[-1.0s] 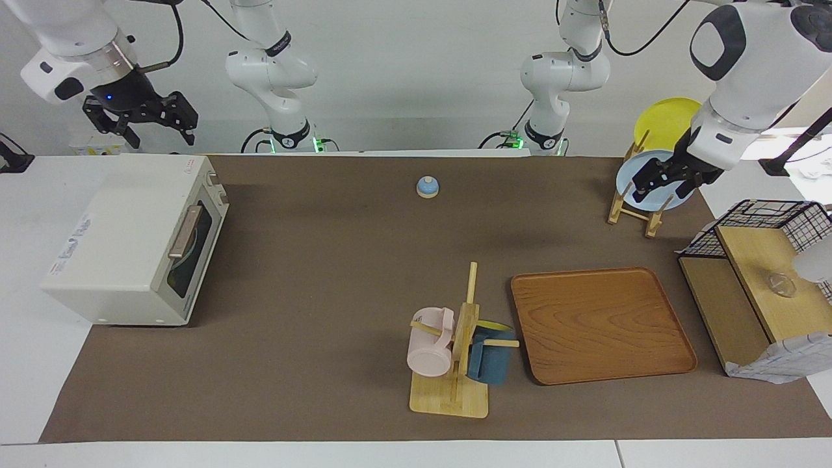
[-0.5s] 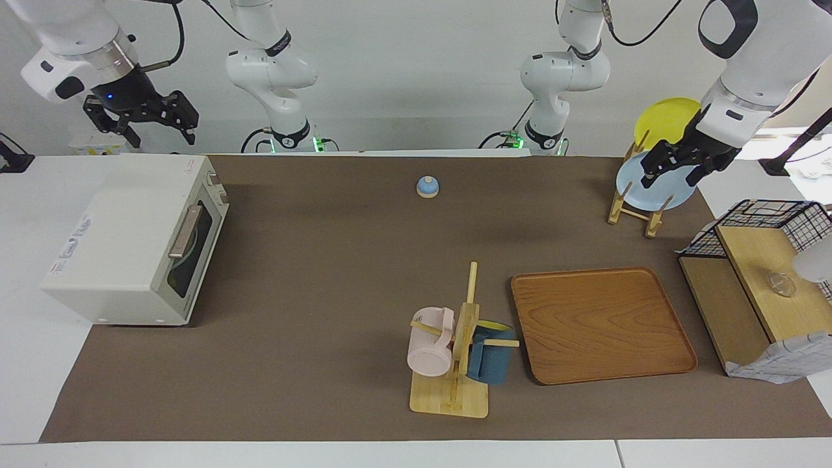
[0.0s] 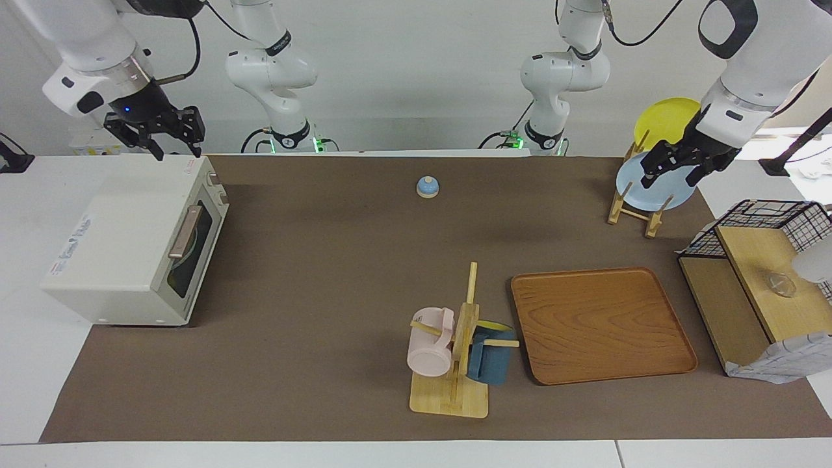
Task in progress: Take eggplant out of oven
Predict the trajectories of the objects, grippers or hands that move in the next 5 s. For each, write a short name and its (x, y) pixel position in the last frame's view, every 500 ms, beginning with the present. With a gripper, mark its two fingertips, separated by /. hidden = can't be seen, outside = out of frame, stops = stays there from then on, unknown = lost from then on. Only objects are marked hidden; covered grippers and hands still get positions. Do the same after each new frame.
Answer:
toaster oven door: (192, 252) (192, 252) (193, 252) (194, 253) (212, 257) (230, 264) stops
pale green plate: hidden hidden hidden hidden (194, 243) (194, 243) (194, 243) (194, 243) (195, 243) (206, 246) (308, 217)
dark purple eggplant: hidden hidden hidden hidden hidden (183, 268) (183, 268) (184, 268) (184, 268) (196, 272) (303, 239)
robot's right gripper: (163, 157)/(198, 155) (196, 211)/(197, 211) (188, 227)/(188, 227) (193, 233)/(193, 233) (237, 248)/(238, 248) (269, 272)/(269, 272) (269, 271)/(290, 268) (226, 236)/(253, 234) (222, 242)/(244, 240) (237, 240)/(238, 239) (334, 210)/(335, 210)

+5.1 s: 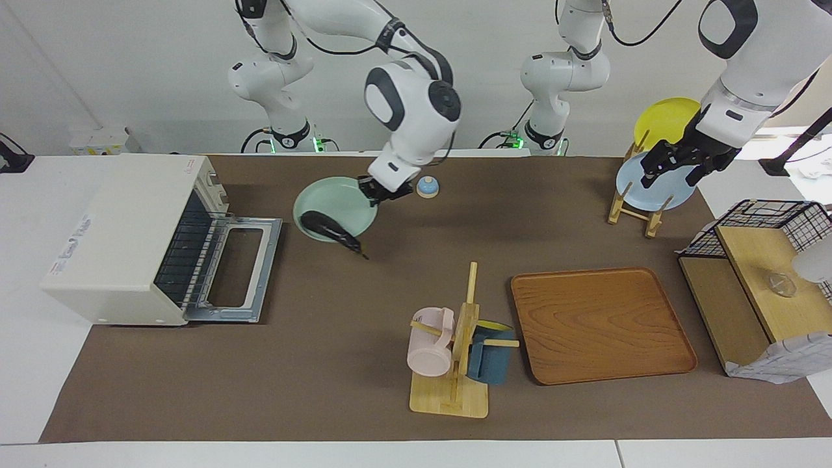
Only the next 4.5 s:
toaster oven door: (234, 268) (234, 268) (234, 268) (234, 268) (234, 268) (230, 265) (216, 259) (193, 253) stops
pale green plate: (335, 209) (428, 224) (433, 238) stops
dark purple eggplant: (331, 230) (426, 240) (433, 255) (433, 255) (433, 256) (427, 257) (425, 257) (480, 269) (594, 305) (591, 317)
robot's left gripper: (648, 185)/(690, 183) (643, 184)/(684, 180) (607, 195)/(643, 186) (485, 237)/(515, 226) (414, 261)/(441, 248) (413, 269)/(430, 262) (417, 268)/(427, 264) (476, 277)/(487, 272) (606, 327)/(619, 322) (616, 264)/(653, 251)
robot's right gripper: (373, 205)/(374, 205) (461, 227)/(462, 227) (460, 238)/(479, 241) (331, 263)/(336, 263) (286, 267)/(287, 267) (274, 268)/(275, 268) (244, 251)/(246, 250) (188, 228)/(195, 226) (158, 161)/(202, 153) (150, 147)/(198, 142)

